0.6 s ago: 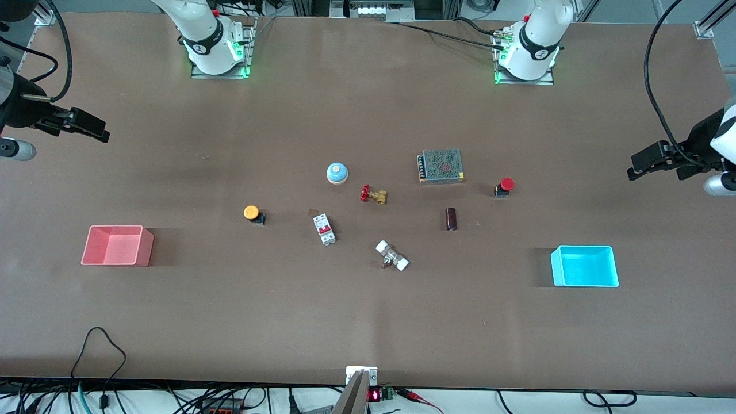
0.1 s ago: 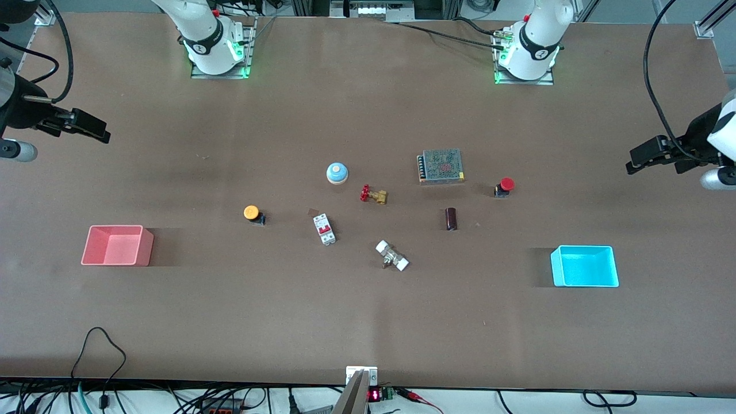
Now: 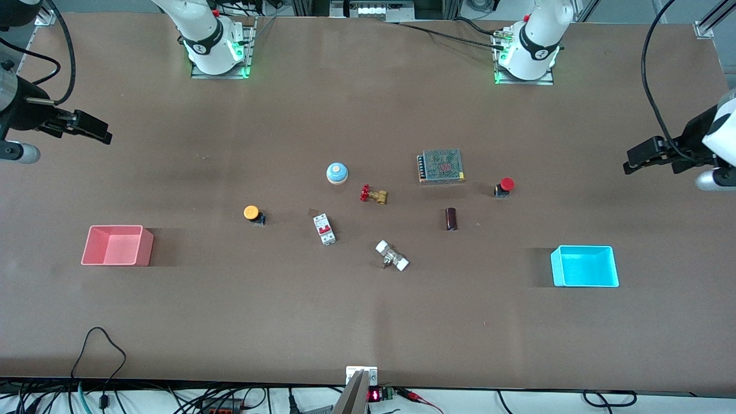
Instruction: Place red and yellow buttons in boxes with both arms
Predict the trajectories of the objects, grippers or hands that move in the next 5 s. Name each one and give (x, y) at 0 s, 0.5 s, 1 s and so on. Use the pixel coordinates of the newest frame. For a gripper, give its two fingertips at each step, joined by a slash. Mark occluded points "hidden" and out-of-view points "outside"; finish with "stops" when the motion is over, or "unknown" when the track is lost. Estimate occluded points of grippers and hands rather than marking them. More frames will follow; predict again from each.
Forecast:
yellow push button: (254, 215) (254, 215) (254, 215) (254, 215) (254, 215) (254, 215) (254, 215) (254, 215) (254, 215) (250, 215) (220, 214)
red push button: (504, 187) (504, 187) (504, 187) (504, 187) (504, 187) (504, 187) (504, 187) (504, 187) (504, 187) (541, 208) (586, 228)
robot's left gripper: (625, 170)/(670, 170) (560, 181)/(599, 185) (514, 185)/(547, 188) (501, 186)/(531, 182) (494, 191)/(522, 184) (484, 187)/(512, 182) (485, 186)/(511, 184) (487, 187)/(511, 184) (493, 188)/(505, 186) (531, 208)/(544, 205) (575, 227)/(589, 225)
robot's right gripper: (64, 134)/(108, 140) (109, 167)/(150, 170) (145, 200)/(182, 202) (184, 207)/(218, 210) (212, 212)/(245, 213) (224, 215)/(256, 215) (231, 215)/(262, 214) (235, 216)/(263, 215) (241, 217)/(258, 216) (243, 217)/(256, 217) (210, 216)/(225, 215)

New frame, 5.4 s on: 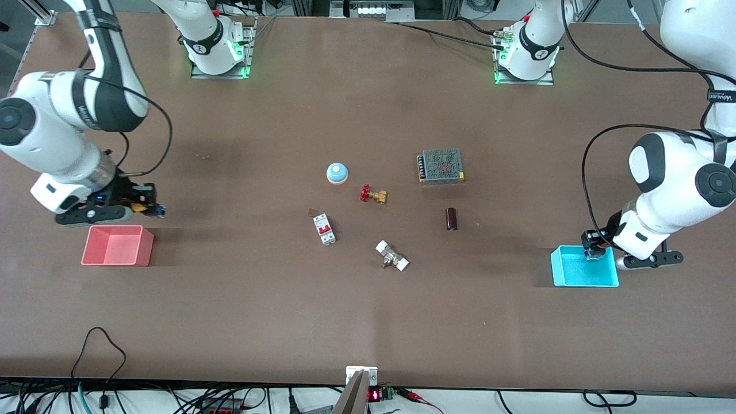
yellow push button: (147, 209) (103, 219) (98, 237) (102, 242) (110, 242) (116, 241) stops
red push button: (598, 247) (596, 257) (590, 260) (587, 261) stops
robot's left gripper: (584, 246)/(599, 245) (585, 257)/(599, 256) (580, 258)/(594, 257) (573, 257)/(587, 257) (571, 256)/(584, 257) (568, 258)/(585, 259) (574, 263)/(606, 265) (583, 246)/(622, 248) (600, 199)/(644, 198) (627, 180)/(671, 175) (626, 174)/(669, 170)
robot's right gripper: (133, 210)/(150, 208) (84, 216)/(102, 213) (84, 241)/(101, 238) (91, 245)/(107, 242) (98, 244)/(114, 241) (104, 242)/(120, 239) (107, 242)/(122, 239) (102, 242)/(127, 237) (93, 244)/(127, 238) (72, 212)/(112, 205) (72, 156)/(118, 152)

